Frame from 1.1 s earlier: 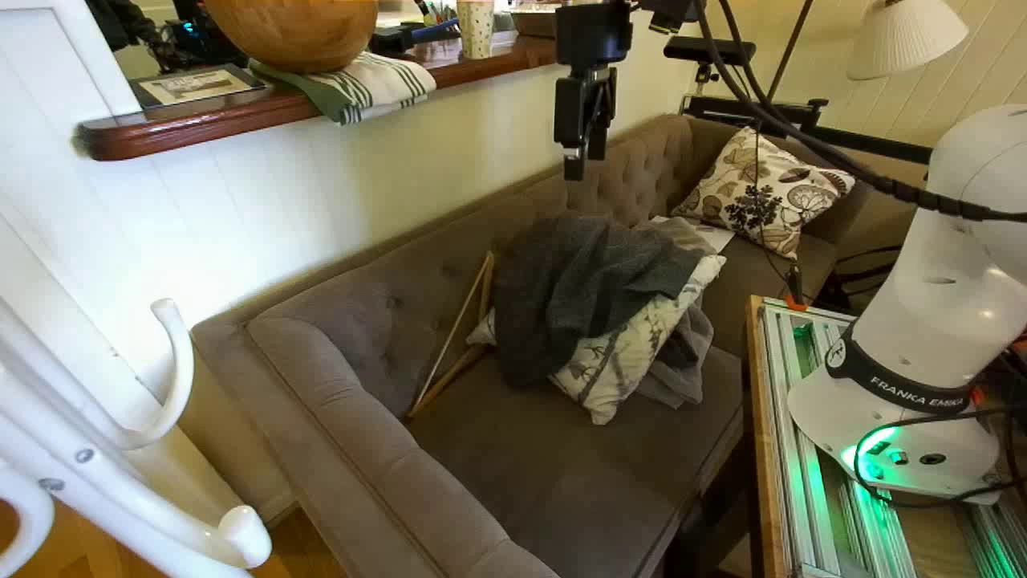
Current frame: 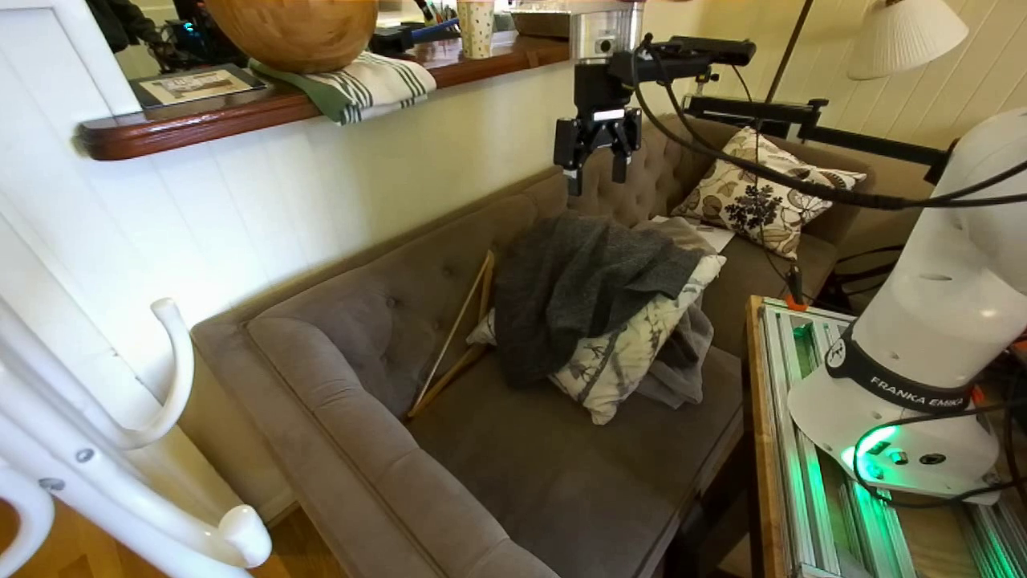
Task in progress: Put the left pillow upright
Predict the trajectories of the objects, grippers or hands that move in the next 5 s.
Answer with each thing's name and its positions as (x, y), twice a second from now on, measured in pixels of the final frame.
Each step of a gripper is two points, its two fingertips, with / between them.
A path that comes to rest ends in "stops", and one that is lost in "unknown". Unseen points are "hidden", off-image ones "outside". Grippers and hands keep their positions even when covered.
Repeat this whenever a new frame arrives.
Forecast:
gripper: (616, 181)/(576, 194) (632, 194)/(589, 198) (641, 198)/(599, 193) (654, 209)/(617, 198) (661, 212)/(625, 200) (652, 213)/(627, 203) (637, 226)/(630, 223) (625, 239)/(625, 239) (620, 256)/(620, 256) (608, 269)/(608, 269) (599, 264)/(599, 264)

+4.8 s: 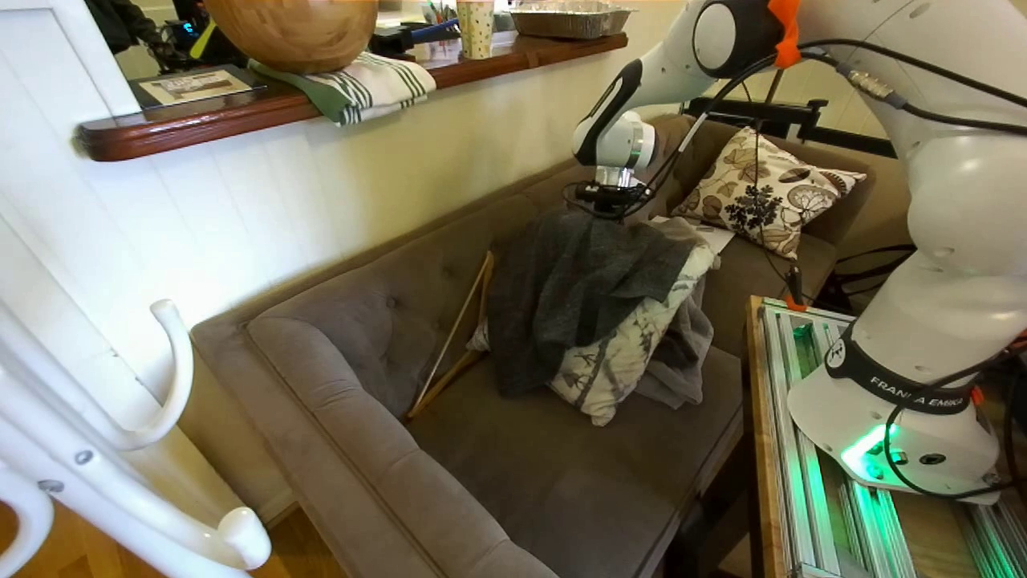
white patterned pillow: (594, 318) (587, 318) (577, 318) (572, 322) (568, 325) (557, 332) (534, 345) (510, 359) stops
dark gray cloth: (573, 289) (564, 292) (553, 298) (547, 303) (541, 308) (532, 316) (514, 329) (497, 343) stops
gripper: (602, 266)/(602, 266) (589, 262)/(589, 262) (571, 267)/(570, 267) (560, 270)/(559, 270) (558, 272)/(558, 272) (549, 273)/(548, 273) (487, 293)/(487, 293) (462, 278)/(462, 277) (492, 244)/(489, 244) (524, 226)/(498, 227) (548, 202)/(503, 200)

